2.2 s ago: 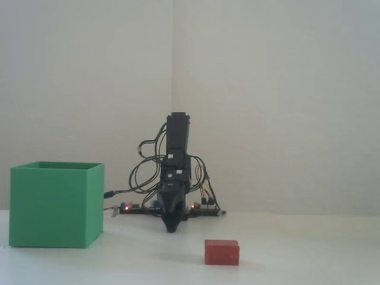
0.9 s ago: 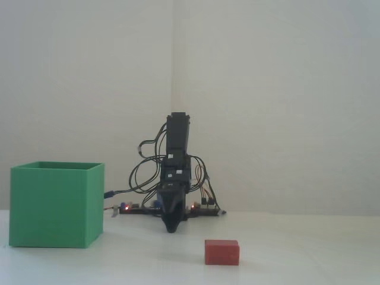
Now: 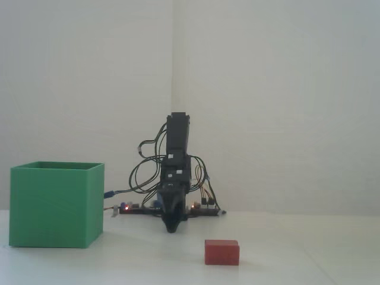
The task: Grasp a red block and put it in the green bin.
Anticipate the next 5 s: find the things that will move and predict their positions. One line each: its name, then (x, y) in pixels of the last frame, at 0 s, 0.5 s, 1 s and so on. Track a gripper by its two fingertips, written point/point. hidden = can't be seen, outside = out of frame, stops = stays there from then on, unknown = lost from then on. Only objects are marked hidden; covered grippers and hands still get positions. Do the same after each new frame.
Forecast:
black robot gripper: (168, 211)/(172, 231) (171, 187)/(171, 206) (166, 144)/(164, 162) (192, 175)/(182, 183) (204, 184)/(186, 189) (210, 186)/(193, 191) (216, 188)/(201, 194) (217, 201)/(203, 205) (214, 222)/(202, 222) (202, 231)/(194, 230) (211, 223)/(201, 227)

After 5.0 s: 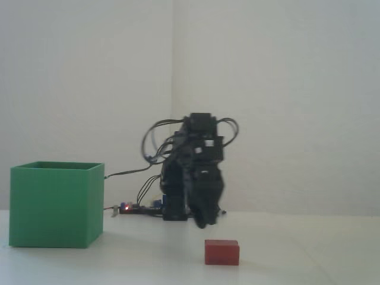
red block: (222, 252) (222, 252) (222, 252) (218, 251) (212, 250) (187, 203) (131, 109) (78, 109) (70, 128) hidden hidden
black robot gripper: (211, 223)/(201, 227) (253, 240)/(235, 240) (235, 245)/(222, 242) (222, 250)/(215, 245) (211, 255)/(209, 248) (182, 207)/(184, 208) (123, 103)/(129, 123) (65, 104)/(80, 122) (54, 125)/(73, 138) (59, 115)/(77, 134) (98, 91)/(110, 115)

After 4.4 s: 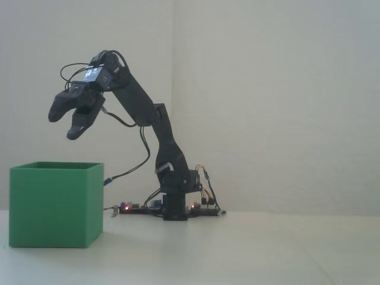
black robot gripper: (52, 120)/(71, 138) (90, 95)/(103, 119) (128, 71)/(136, 100) (152, 76)/(157, 108) (153, 110)/(161, 137) (153, 150)/(163, 172) (162, 188)/(170, 209) (167, 211)/(174, 231) (167, 211)/(175, 231) (167, 211)/(175, 231) (163, 211)/(172, 231)

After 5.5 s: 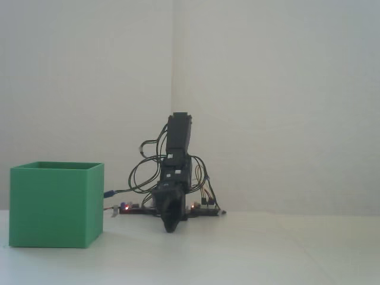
black robot gripper: (160, 211)/(170, 231) (169, 211)/(177, 231) stops

